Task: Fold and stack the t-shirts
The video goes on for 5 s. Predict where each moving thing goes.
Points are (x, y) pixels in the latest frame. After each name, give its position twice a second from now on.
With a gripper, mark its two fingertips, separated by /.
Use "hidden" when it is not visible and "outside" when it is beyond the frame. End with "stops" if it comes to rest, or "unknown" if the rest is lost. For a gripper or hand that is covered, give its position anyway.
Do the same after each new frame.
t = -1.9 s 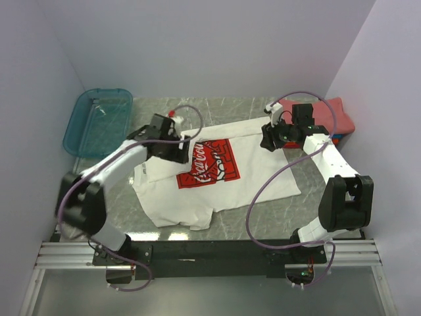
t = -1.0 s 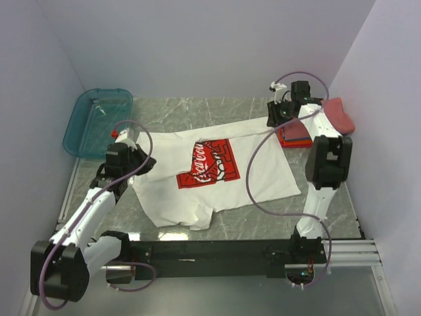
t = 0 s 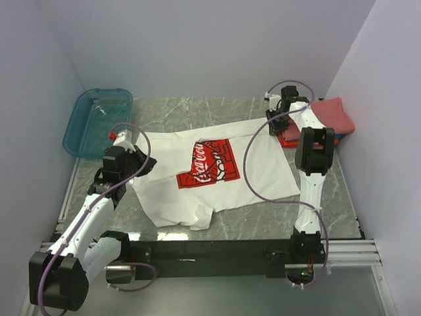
robot's left gripper: (156, 160)/(156, 160) (152, 161)/(157, 159) (155, 177)/(163, 170) (129, 154)/(145, 145) (121, 161)/(139, 152) (121, 161)/(140, 152) (132, 165)/(149, 157) (131, 168)/(147, 159) (131, 168)/(147, 160) (132, 168)/(148, 160) (145, 173)/(158, 166)
robot's right gripper: (270, 135)/(272, 134) (271, 133)/(276, 131) (259, 159)/(263, 150) (212, 224)/(204, 211) (196, 221)/(195, 220) (195, 171)/(197, 164) (200, 190)/(199, 179) (189, 202)/(185, 191) (191, 194)/(191, 194) (186, 186)/(186, 186) (185, 168)/(186, 164)

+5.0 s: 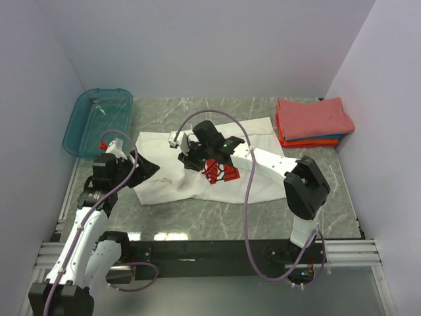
robot's left gripper: (146, 174)/(158, 167) (150, 176)/(160, 169) (145, 174)/(156, 167) (145, 173)/(156, 167) (150, 173)/(159, 167) (156, 173)/(163, 169) (167, 175)/(175, 172) (168, 171)/(175, 168) (172, 170)/(172, 170) (172, 145)/(172, 145) (159, 146)/(174, 142)
robot's right gripper: (185, 168)/(186, 163) (194, 173)/(193, 164) (184, 178)/(181, 166) (181, 175)/(181, 171) (180, 163)/(180, 163) (184, 158)/(187, 154) (194, 157)/(197, 153) (202, 154)/(204, 149) (202, 154)/(204, 150) (205, 153)/(207, 149) (206, 152)/(208, 148)

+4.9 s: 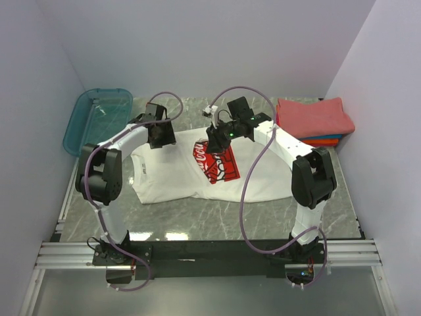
robot's left gripper: (162, 146)/(174, 143) (161, 146)/(173, 142) (167, 152)/(175, 149) (175, 152)/(177, 150) (180, 154)/(180, 154) (189, 200)/(195, 200) (184, 198)/(195, 199) (185, 203)/(196, 205) (187, 201)/(195, 204) (190, 202)/(190, 202) (188, 197)/(193, 200)
robot's right gripper: (206, 152)/(208, 148) (217, 149)/(219, 145) (228, 151)/(231, 147) stops

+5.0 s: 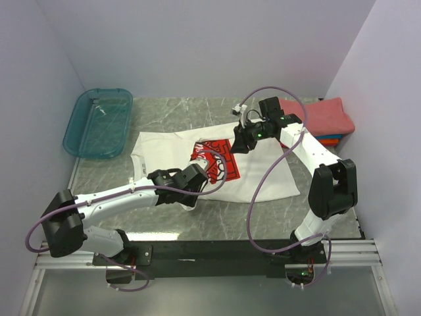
robot's left gripper: (187, 197)/(194, 200) (183, 203)/(193, 207) (185, 207)/(193, 210) (187, 207)/(187, 207) (182, 183)/(182, 183) (165, 176)/(165, 176) (155, 165)/(155, 165) (158, 165)/(158, 165) (159, 167)/(159, 167) (178, 192)/(178, 192) (173, 242)/(179, 243)
robot's right gripper: (230, 151)/(233, 147) (231, 151)/(233, 147) (231, 151)/(234, 146) (232, 150)/(235, 146) (247, 151)/(250, 145) (277, 176)/(279, 167) (282, 191)/(283, 182) (290, 197)/(291, 188) (291, 193)/(291, 192) (290, 187)/(290, 187) (286, 185)/(286, 185)

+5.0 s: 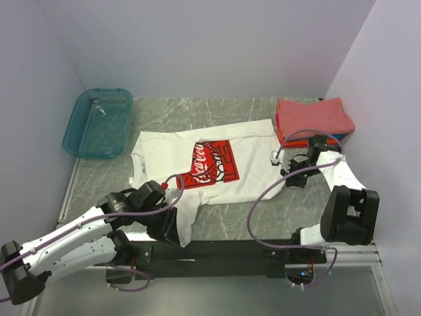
robot's left gripper: (173, 242)/(179, 243) (171, 221)/(186, 219) (174, 209)/(184, 207) (175, 208)/(178, 208) (188, 203)/(188, 203) (209, 226)/(215, 229) (183, 222)/(195, 227) (177, 225)/(192, 229) (170, 237)/(185, 236) stops
robot's right gripper: (286, 185)/(286, 185) (283, 190)/(285, 183) (281, 189)/(282, 182) (280, 189)/(282, 183) (280, 189)/(282, 182) (280, 189)/(282, 183) (279, 189)/(281, 183) (265, 194)/(264, 182) (216, 220)/(207, 208) (209, 224)/(205, 219) (210, 221)/(209, 220)

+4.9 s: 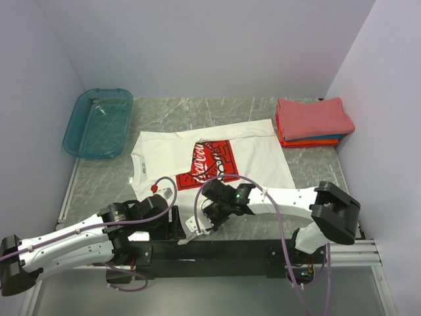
robot's left gripper: (170, 238)/(185, 236) (175, 240)/(190, 241) (179, 239)/(196, 244) (184, 244)/(198, 252) (183, 243)/(197, 251) (178, 242)/(188, 247) (184, 246)/(193, 253) (181, 246)/(188, 252) (186, 247)/(187, 248) (191, 242)/(191, 242) (187, 222)/(187, 222)
robot's right gripper: (208, 221)/(208, 220) (220, 226)/(219, 224) (223, 222)/(222, 221) (225, 218)/(223, 216) (232, 210)/(231, 208) (242, 204)/(242, 202) (244, 202)/(244, 200) (246, 202)/(246, 199) (248, 199)/(248, 197) (269, 189)/(269, 186) (291, 199)/(291, 194)

